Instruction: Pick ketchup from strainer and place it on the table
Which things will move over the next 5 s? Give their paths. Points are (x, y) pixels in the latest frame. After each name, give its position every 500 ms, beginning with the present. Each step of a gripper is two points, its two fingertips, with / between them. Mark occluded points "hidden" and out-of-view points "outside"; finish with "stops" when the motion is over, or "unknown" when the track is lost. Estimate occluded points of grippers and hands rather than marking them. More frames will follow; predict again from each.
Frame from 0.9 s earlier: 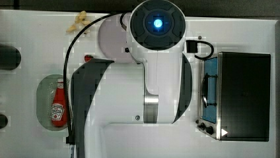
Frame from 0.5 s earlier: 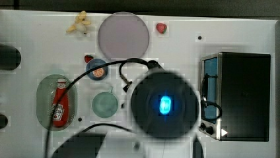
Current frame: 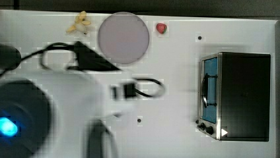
red ketchup bottle: hidden (60, 104) (60, 104) (60, 104) (60, 104) (61, 104) (54, 106) (40, 109) (34, 98) hidden hidden
green oval strainer: hidden (56, 103) (56, 103) (56, 103) (56, 103) (56, 103) (54, 105) (53, 107) stops
gripper: (116, 98)/(88, 78) (63, 100)/(37, 93) (43, 108)/(18, 106) (56, 109)/(34, 110) (61, 109)/(41, 109) (64, 108)/(49, 107) (58, 110)/(45, 108) (36, 119)/(20, 116) (32, 103)/(15, 100) (78, 82)/(61, 78) (130, 72)/(114, 68)

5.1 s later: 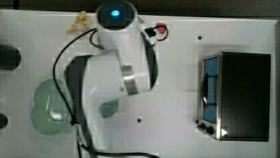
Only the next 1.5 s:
gripper: (137, 71)/(121, 67) (154, 75)/(139, 71) (150, 96)/(136, 92) (156, 90)/(138, 85)

